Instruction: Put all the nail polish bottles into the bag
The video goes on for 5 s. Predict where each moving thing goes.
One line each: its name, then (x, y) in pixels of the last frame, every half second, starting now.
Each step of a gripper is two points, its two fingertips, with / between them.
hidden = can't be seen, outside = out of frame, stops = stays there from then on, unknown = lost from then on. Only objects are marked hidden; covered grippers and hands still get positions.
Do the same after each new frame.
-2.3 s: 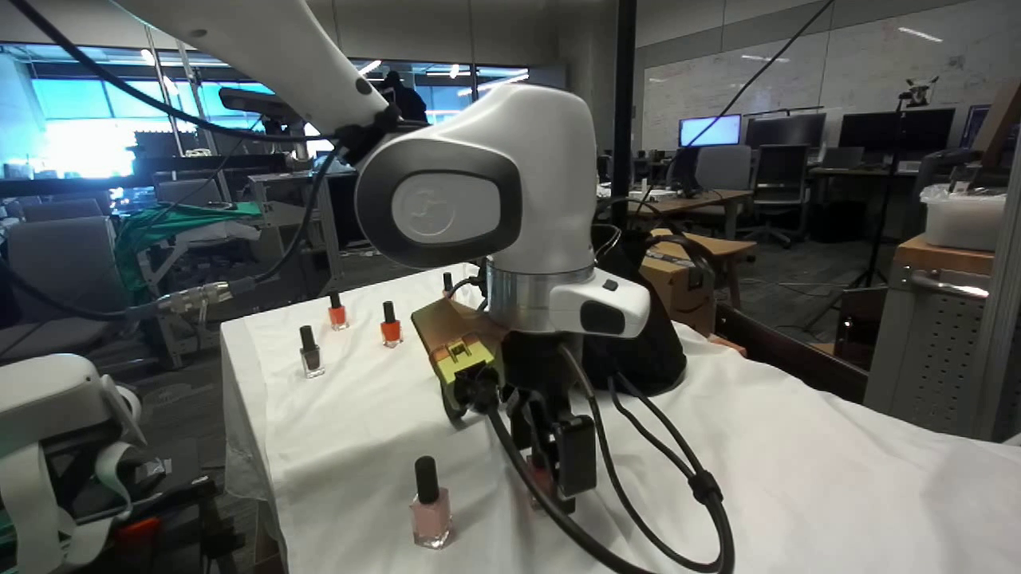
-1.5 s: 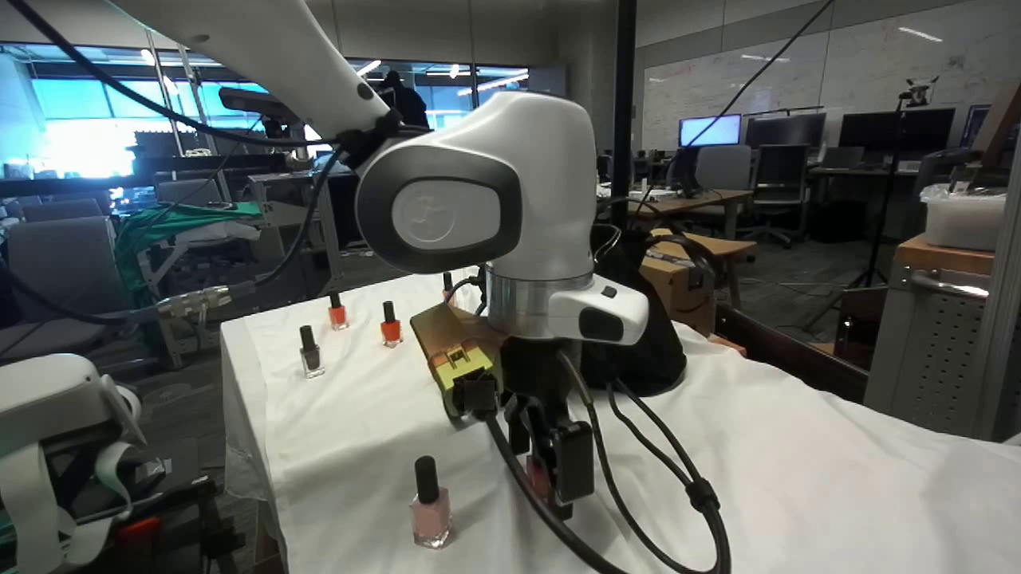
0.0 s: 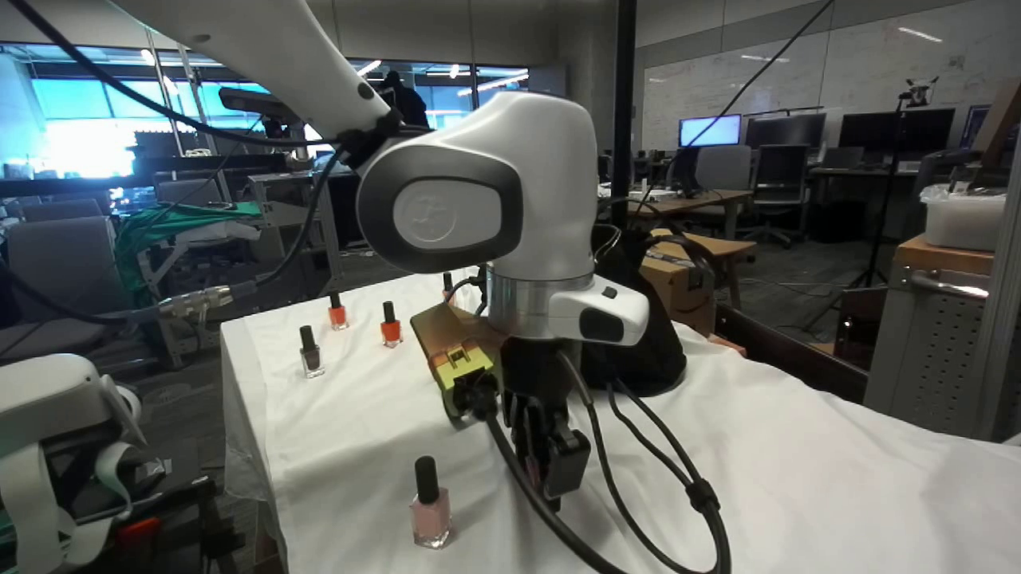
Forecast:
dark pink nail polish bottle: (542, 475) (542, 458) (542, 435) (538, 354) (518, 284) (529, 264) (536, 252) hidden hidden hidden hidden
gripper: (549, 516)/(525, 476) (545, 505)/(528, 478) (552, 474)/(533, 453) (547, 385)/(527, 374) (530, 291)/(511, 290) (539, 267)/(520, 267) (565, 267)/(541, 267) (569, 247)/(528, 249) (528, 227)/(492, 227) (500, 225)/(470, 224) (473, 277)/(458, 266)

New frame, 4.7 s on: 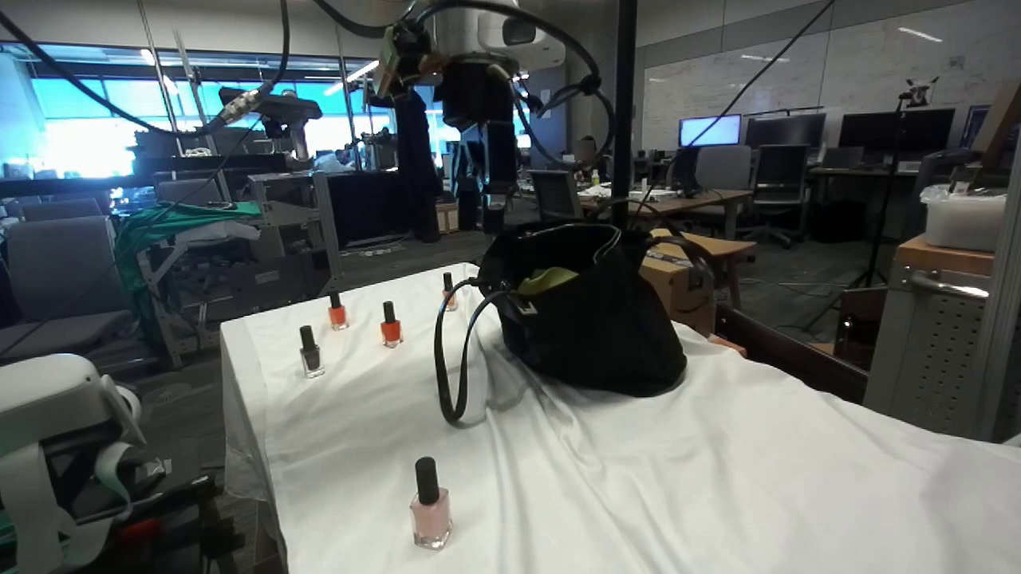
gripper: (492, 236)/(468, 233) (448, 338)/(445, 312) (434, 417)/(445, 369) (438, 458)/(459, 395) (438, 500)/(466, 428) (400, 542)/(441, 462) (387, 551)/(432, 471) (389, 555)/(433, 476) (386, 561)/(430, 483) stops

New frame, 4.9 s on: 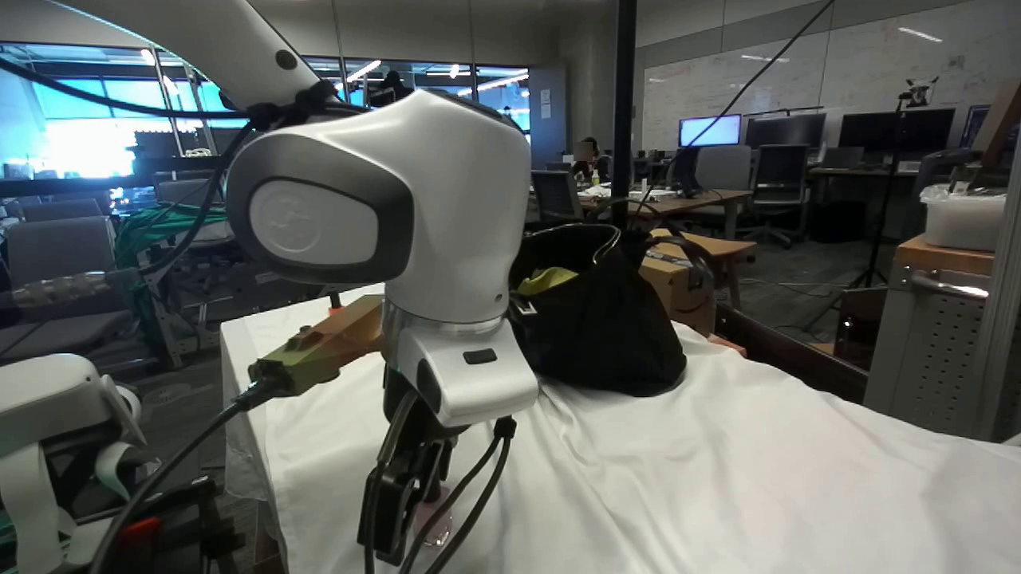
pale pink nail polish bottle: (429, 505) (429, 506) (428, 509) (465, 444) (503, 378) (529, 313) (526, 263) (525, 253) hidden hidden hidden
gripper: (390, 559)/(433, 481) (399, 547)/(423, 504) (400, 543)/(418, 510) (414, 513)/(429, 483) (482, 423)/(487, 402) (516, 346)/(512, 334) (516, 289)/(507, 284) (517, 272)/(506, 269) (538, 270)/(517, 266) (539, 256)/(511, 252) (493, 246)/(472, 243)

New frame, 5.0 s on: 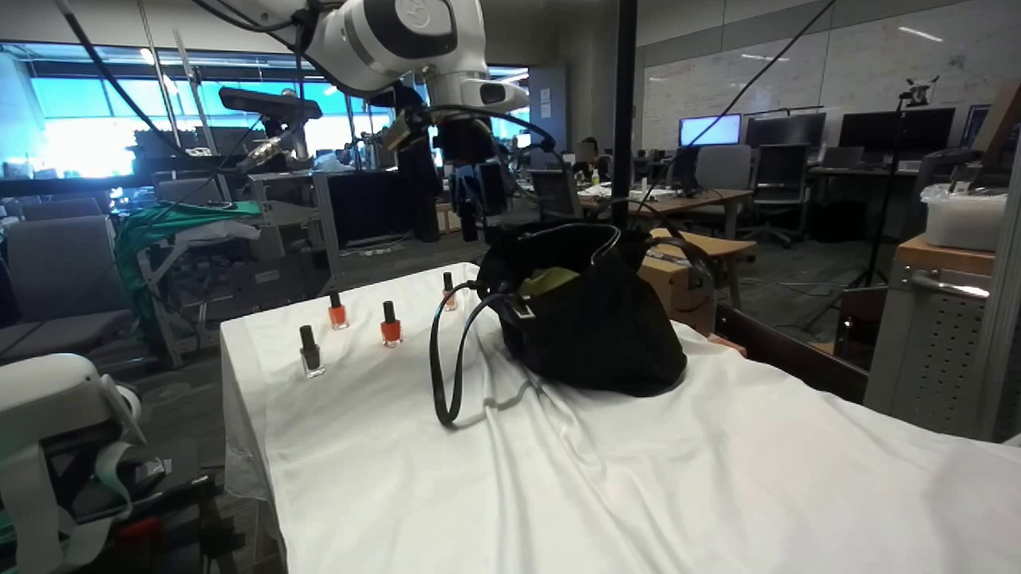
gripper: (493, 246)/(472, 243) (445, 255)/(431, 251) (410, 292)/(398, 286) (375, 321)/(368, 312) (355, 338)/(351, 324) (355, 348)/(355, 330) (352, 360)/(349, 342) (348, 372)/(340, 352) (342, 375)/(330, 354) (333, 373)/(319, 354) (333, 373)/(318, 354)

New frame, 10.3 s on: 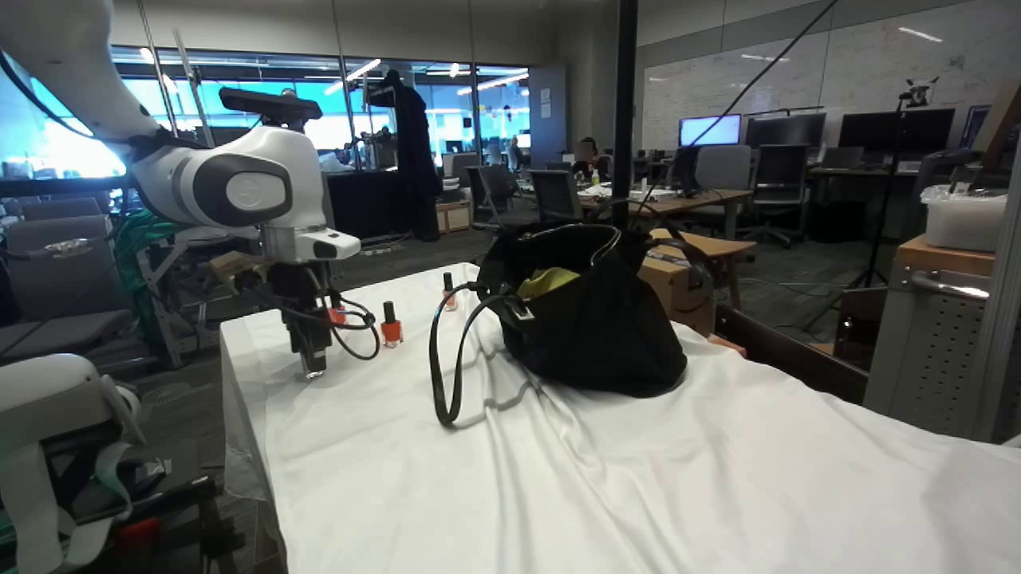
dark grey nail polish bottle: (309, 352) (308, 350) (307, 348) (310, 343) (361, 301) (412, 258) (462, 221) (504, 218) (534, 215) hidden hidden
gripper: (318, 370)/(300, 352) (316, 371)/(302, 357) (312, 372)/(304, 364) (313, 363)/(306, 356) (342, 313)/(335, 309) (404, 272)/(397, 269) (473, 233)/(466, 232) (517, 225)/(508, 223) (549, 235)/(540, 233) (561, 229)/(541, 226) (549, 221)/(528, 219)

